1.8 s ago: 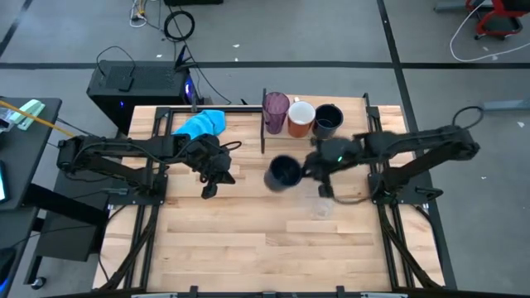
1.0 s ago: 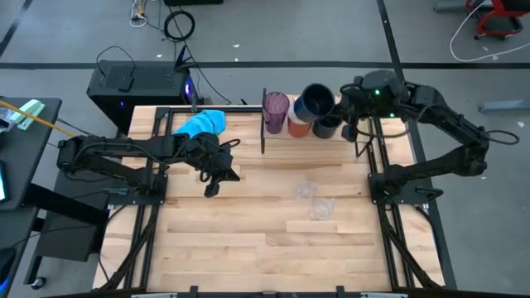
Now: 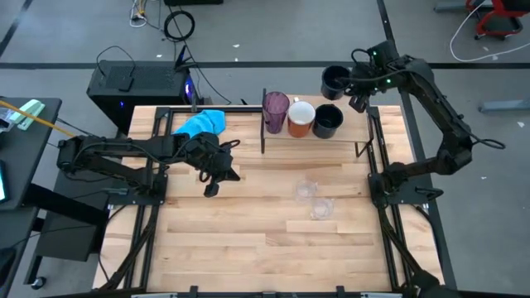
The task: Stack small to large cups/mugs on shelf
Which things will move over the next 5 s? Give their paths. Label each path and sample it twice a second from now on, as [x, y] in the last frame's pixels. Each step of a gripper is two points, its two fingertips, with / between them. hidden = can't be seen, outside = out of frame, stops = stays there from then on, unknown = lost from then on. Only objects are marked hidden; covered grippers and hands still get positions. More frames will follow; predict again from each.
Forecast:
dark blue mug: [335, 83] [336, 86] [345, 89] [342, 95] [341, 90] [343, 93] [344, 96] stops
robot's left gripper: [239, 179]/[239, 180] [239, 179]/[239, 180] [239, 179]/[239, 180] [240, 178]/[240, 178] [249, 179]/[249, 179] [280, 168]/[280, 168] [305, 163]/[305, 164] [315, 153]/[315, 153] [321, 149]/[321, 149] [322, 142]/[322, 142] [323, 139]/[323, 140]
robot's right gripper: [348, 92]/[349, 90] [349, 96]/[351, 94] [358, 99]/[359, 97] [354, 104]/[356, 103] [353, 100]/[355, 98] [354, 102]/[356, 100] [357, 106]/[359, 104] [358, 107]/[360, 105] [359, 108]/[361, 106] [356, 107]/[358, 105] [356, 105]/[358, 103]

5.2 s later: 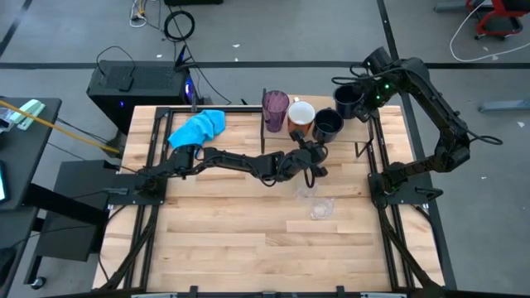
dark blue mug: [348, 101] [340, 99] [335, 99] [330, 99] [332, 98] [331, 99] stops
robot's right gripper: [360, 110]/[362, 108] [354, 109]/[355, 107] [346, 110]/[348, 108] [343, 108]/[344, 106] [346, 106]/[347, 104] [343, 107]/[344, 105] [343, 110]/[344, 108] [346, 110]/[348, 105] [344, 109]/[347, 101] [340, 108]/[341, 99] [341, 105]/[343, 96]

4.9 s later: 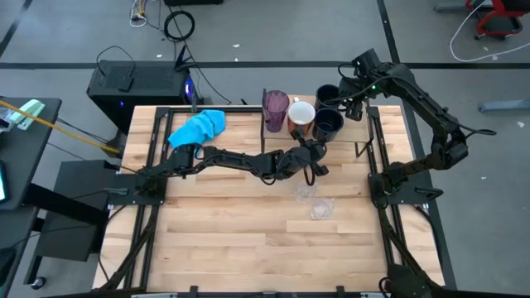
robot's left gripper: [325, 139]/[325, 140] [325, 140]/[325, 140] [325, 140]/[325, 141] [327, 148]/[327, 148] [322, 162]/[322, 163] [302, 183]/[302, 184] [283, 188]/[283, 188] [270, 178]/[270, 179] [267, 179]/[267, 180] [267, 173]/[267, 174] [267, 172]/[267, 174]
robot's right gripper: [342, 106]/[344, 97] [338, 105]/[340, 96] [344, 104]/[347, 95] [349, 101]/[353, 92] [347, 104]/[353, 95] [340, 131]/[342, 121] [333, 156]/[333, 147] [325, 166]/[327, 157] [322, 193]/[322, 185] [323, 216]/[322, 207] [325, 223]/[323, 213]

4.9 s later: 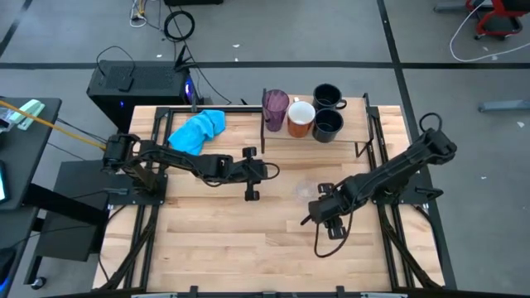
clear plastic cup: hidden hidden hidden hidden hidden hidden [338, 138] [349, 88] stops
robot's right gripper: [325, 224]/[323, 214] [324, 221]/[323, 215] [326, 214]/[326, 214] [340, 201]/[340, 201] [348, 177]/[348, 177] [349, 160]/[349, 160] [349, 145]/[349, 145] [356, 98]/[356, 98] [357, 89]/[357, 89] stops

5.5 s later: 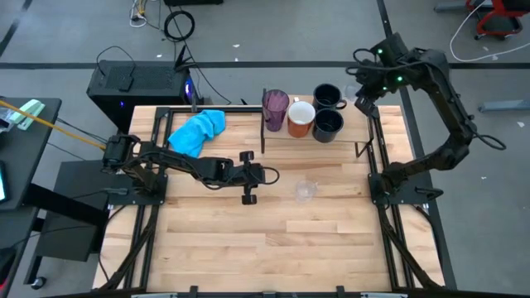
clear plastic cup: [354, 92] [358, 99] [358, 110] stops
robot's right gripper: [356, 96]/[356, 96] [359, 102]/[359, 102] [358, 114]/[358, 114] [355, 120]/[355, 120] [352, 117]/[353, 116] [352, 116]/[353, 112] [352, 114]/[355, 106] [335, 127]/[337, 118] [313, 185]/[312, 176] [310, 205]/[308, 197] [310, 202]/[308, 195]

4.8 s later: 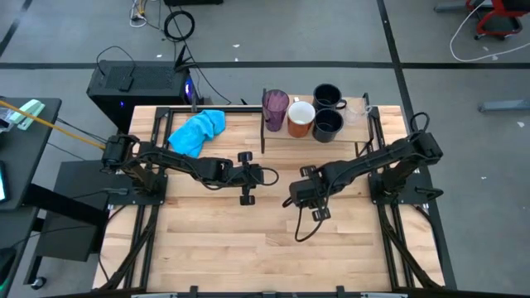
robot's right gripper: [309, 202]/[307, 195] [309, 201]/[308, 197] [313, 195]/[313, 194] [334, 173]/[334, 173] [347, 164]/[347, 163] [351, 154]/[351, 154] [348, 145]/[348, 144] [351, 137]/[351, 137] [350, 136]/[350, 136] [353, 135]/[354, 135] [354, 134]/[356, 131]

